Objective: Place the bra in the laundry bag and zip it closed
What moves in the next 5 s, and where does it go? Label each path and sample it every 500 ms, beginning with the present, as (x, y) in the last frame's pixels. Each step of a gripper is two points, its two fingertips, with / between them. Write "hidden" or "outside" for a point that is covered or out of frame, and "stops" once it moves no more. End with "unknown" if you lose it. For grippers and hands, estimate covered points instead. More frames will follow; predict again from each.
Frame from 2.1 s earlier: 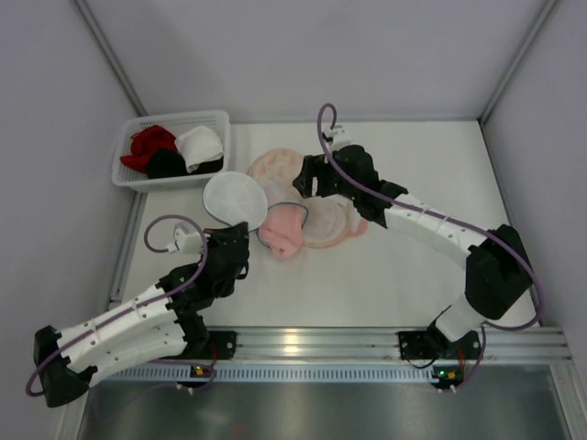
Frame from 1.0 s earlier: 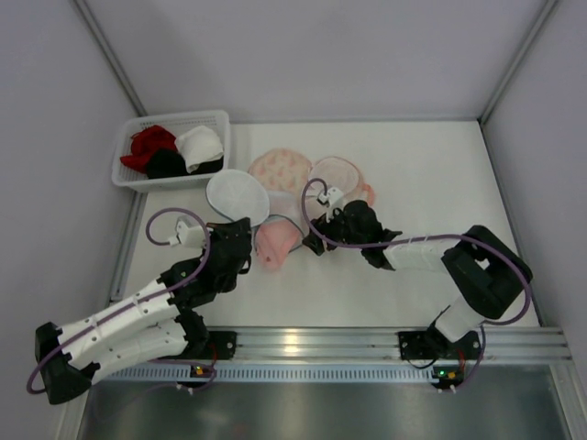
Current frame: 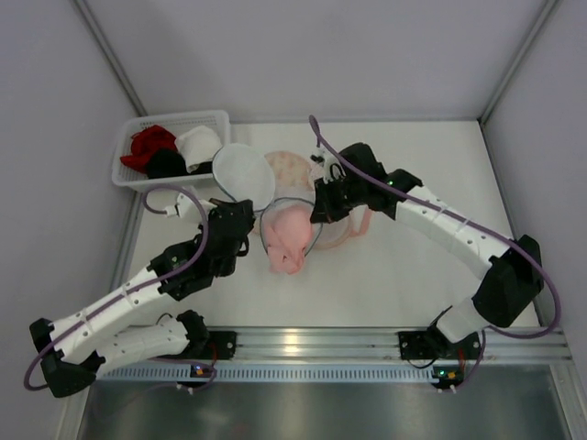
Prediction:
pink bra: (288, 238) (301, 259) (310, 274) (311, 273) (311, 270) (311, 270) (310, 270) (304, 266) (304, 263) (304, 259) (304, 254)
white mesh laundry bag: (270, 202) (281, 227) (292, 249) (298, 254) (301, 255) (300, 254) (299, 256) (297, 255) (297, 253) (298, 251) (300, 249)
robot's left gripper: (249, 202)/(249, 202) (250, 231)/(251, 231) (250, 243)/(262, 238) (260, 238)/(293, 238) (271, 256)/(297, 252) (272, 266)/(298, 260) (282, 262)/(282, 262) (275, 245)/(275, 245) (276, 243)/(276, 243) (274, 242)/(274, 242) (270, 236)/(270, 236)
robot's right gripper: (311, 222)/(311, 222) (331, 262)/(331, 262) (329, 261)/(329, 261) (320, 246)/(320, 246) (319, 244)/(319, 244) (320, 246)/(320, 246) (323, 249)/(323, 249) (326, 255)/(335, 254) (321, 261)/(329, 262) (324, 269)/(324, 269) (339, 235)/(339, 235)

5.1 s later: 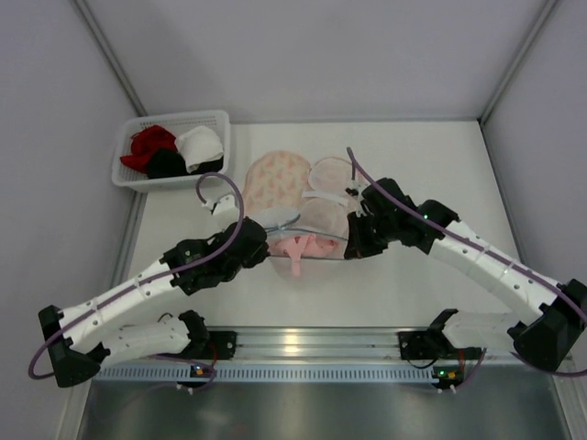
pink bra: (304, 253) (310, 268) (312, 277) (311, 274) (313, 278) (311, 278) (310, 278) (307, 276) (303, 274) (299, 272) (299, 269)
white mesh laundry bag: (300, 248) (307, 264) (308, 270) (308, 268) (308, 269) (308, 270) (306, 270) (304, 270) (300, 267) (297, 263) (296, 264)
robot's left gripper: (265, 246)/(265, 246) (275, 272)/(275, 272) (282, 269)/(282, 269) (272, 272)/(272, 272) (278, 272)/(278, 272) (278, 269)/(278, 269) (279, 266)/(279, 266) (277, 265)/(277, 265) (275, 268)/(275, 268) stops
robot's right gripper: (346, 256)/(346, 256) (343, 271)/(343, 271) (339, 275)/(339, 275) (346, 282)/(346, 282) (341, 279)/(343, 279) (328, 262)/(343, 254) (298, 297)/(311, 288) (294, 291)/(310, 284) (304, 270)/(304, 270) (296, 261)/(296, 261) (283, 269)/(306, 259)

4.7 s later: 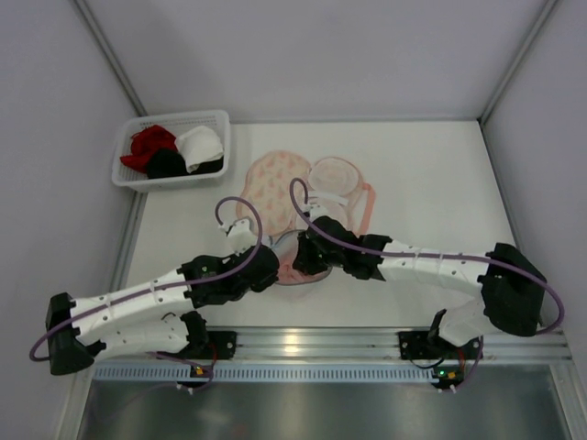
pink bra: (298, 270) (299, 269) (298, 272) (299, 270) (313, 273) (316, 274) (314, 274) (313, 273) (311, 273) (306, 270) (311, 266)
robot's left gripper: (275, 271)/(275, 271) (273, 269)/(273, 269) (271, 267)/(271, 267) (270, 267)/(270, 267) (261, 271)/(281, 270) (239, 291)/(259, 272) (235, 286)/(250, 262) (248, 265)/(258, 249) (247, 233)/(247, 233) (283, 222)/(283, 222) (314, 268)/(314, 268)
robot's right gripper: (294, 265)/(294, 265) (293, 238)/(318, 228) (322, 266)/(342, 259) (325, 255)/(325, 255) (332, 254)/(332, 254) (334, 260)/(334, 260) (332, 263)/(332, 263) (332, 264)/(332, 264) (331, 264)/(331, 264) (327, 259)/(327, 259) (333, 246)/(333, 246)

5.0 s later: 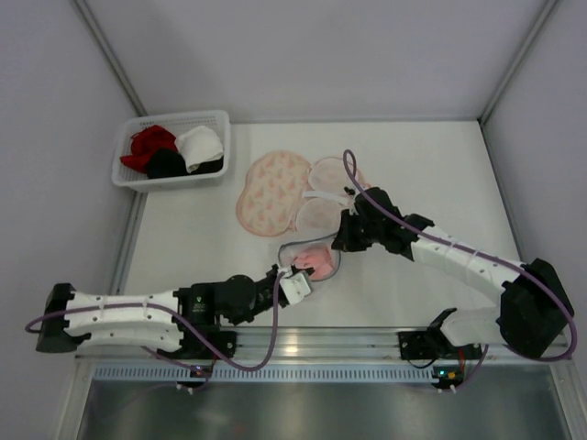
pink bra: (311, 266) (312, 270) (312, 268) (313, 268) (310, 266) (305, 267) (299, 269) (303, 270) (311, 270) stops
white mesh laundry bag: (307, 262) (311, 265) (311, 263) (311, 263) (307, 256) (303, 253) (298, 252) (303, 258) (312, 266) stops
robot's left gripper: (314, 270)/(314, 270) (266, 220)/(299, 221) (286, 241)/(310, 224) (303, 255)/(322, 235) (308, 237)/(308, 237) (289, 236)/(289, 236) (289, 252)/(289, 252) (299, 265)/(299, 265) (299, 284)/(299, 284) (279, 268)/(306, 273) (270, 260)/(299, 266)
robot's right gripper: (333, 246)/(333, 246) (336, 253)/(336, 253) (335, 248)/(335, 248) (337, 248)/(337, 248) (335, 246)/(335, 246) (330, 247)/(330, 247) (326, 249)/(326, 249) (325, 249)/(325, 249) (342, 269)/(342, 269) stops

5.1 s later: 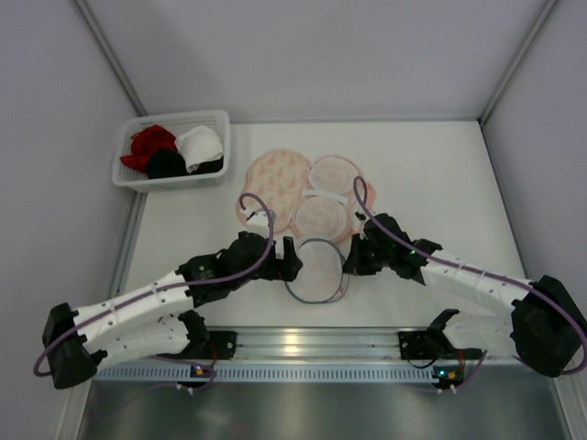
pink bra: (314, 271) (314, 271) (300, 270) (289, 271) (296, 276) (295, 278) (295, 276) (295, 275) (297, 285) (301, 290) (303, 290)
white mesh laundry bag: (314, 269) (315, 268) (303, 269) (295, 272) (302, 284) (301, 285) (298, 282) (294, 273) (295, 279) (300, 283) (301, 284)
robot's left gripper: (272, 259)/(301, 264) (294, 257)/(309, 261) (296, 259)/(296, 259) (307, 271)/(307, 272) (306, 290)/(306, 290) (302, 283)/(304, 286) (300, 282)/(301, 282) (299, 263)/(300, 263) (291, 266)/(303, 272) (277, 235)/(302, 248) (286, 244)/(311, 248)
robot's right gripper: (342, 271)/(342, 271) (342, 270)/(342, 270) (337, 264)/(346, 263) (337, 249)/(351, 240) (337, 263)/(350, 254) (325, 270)/(332, 258) (312, 293)/(317, 277) (309, 275)/(309, 275) (313, 284)/(313, 284) stops

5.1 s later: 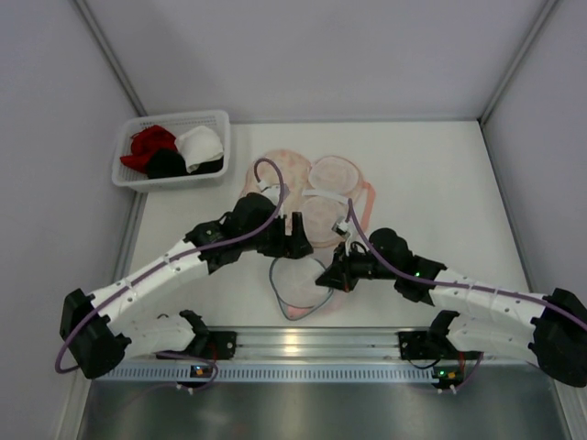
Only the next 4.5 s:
pink bra: (304, 290) (303, 289) (300, 283) (296, 260) (289, 254) (280, 257) (270, 253) (270, 248) stops
white mesh laundry bag: (302, 284) (302, 284) (299, 278) (296, 258) (295, 250) (289, 250) (281, 246) (279, 241) stops
robot's left gripper: (288, 247)/(312, 251) (296, 246)/(297, 246) (296, 236)/(296, 236) (300, 229)/(300, 229) (297, 226)/(297, 226) (286, 216)/(286, 216) (278, 212)/(278, 212) stops
robot's right gripper: (316, 281)/(316, 281) (316, 281)/(316, 281) (316, 273)/(326, 259) (323, 254)/(334, 246) (318, 255)/(324, 248) (310, 265)/(326, 255) (307, 255)/(320, 247) (299, 253)/(311, 243) (296, 254)/(306, 240) (296, 252)/(300, 243)

